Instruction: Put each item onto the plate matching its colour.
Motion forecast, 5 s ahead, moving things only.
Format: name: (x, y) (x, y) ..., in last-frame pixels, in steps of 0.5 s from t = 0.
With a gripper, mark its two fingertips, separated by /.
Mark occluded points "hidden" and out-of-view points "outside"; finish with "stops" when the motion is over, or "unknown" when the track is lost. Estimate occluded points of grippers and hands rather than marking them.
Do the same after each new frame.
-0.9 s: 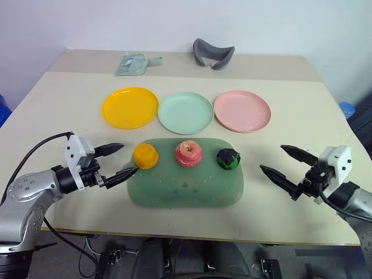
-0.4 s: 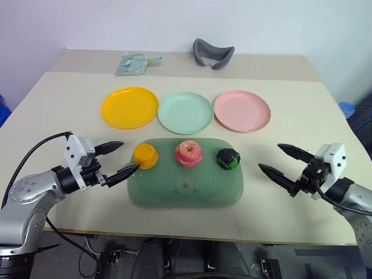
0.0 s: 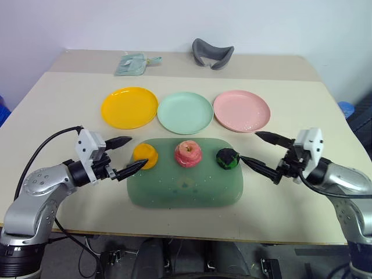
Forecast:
yellow-orange fruit: (146, 156) (146, 156) (147, 151) (114, 102) (122, 101) stops
pink apple: (188, 153) (188, 153) (188, 153) (188, 153) (188, 153) (188, 153) (188, 153) (188, 153) (187, 154) (207, 114) (223, 105)
left gripper: (133, 138)/(149, 159) (140, 142)/(156, 160) (141, 145)/(155, 157) (107, 99)/(124, 103) (115, 99)/(133, 103) (112, 99)/(137, 105) (134, 130)/(150, 148) (134, 154)/(142, 184) (133, 159)/(140, 192) (138, 153)/(148, 183) (142, 149)/(152, 178)
right gripper: (255, 133)/(239, 156) (223, 126)/(216, 156) (221, 126)/(216, 157) (227, 98)/(210, 123) (220, 92)/(201, 114) (217, 99)/(199, 121) (205, 125)/(193, 149) (193, 136)/(185, 161) (188, 140)/(182, 158) (212, 101)/(201, 115) (227, 105)/(216, 117)

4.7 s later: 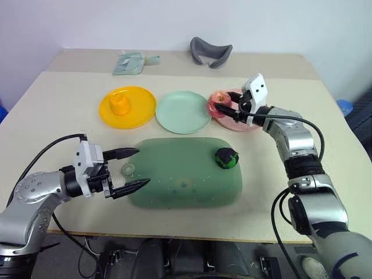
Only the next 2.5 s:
pink apple: (220, 104) (226, 106) (232, 108) (236, 109) (233, 109) (231, 108)
dark green fruit: (228, 159) (228, 159) (228, 159) (224, 156) (206, 140) (188, 125)
mint green plate: (185, 113) (185, 113) (185, 113) (185, 112) (182, 110) (179, 109)
left gripper: (140, 150)/(151, 179) (143, 149)/(153, 178) (145, 148)/(155, 176) (146, 146)/(156, 174) stops
right gripper: (225, 93)/(213, 104) (229, 112)/(218, 126) (233, 132)/(222, 147) (230, 143)/(218, 160) (209, 130)/(198, 145) (189, 117)/(178, 131)

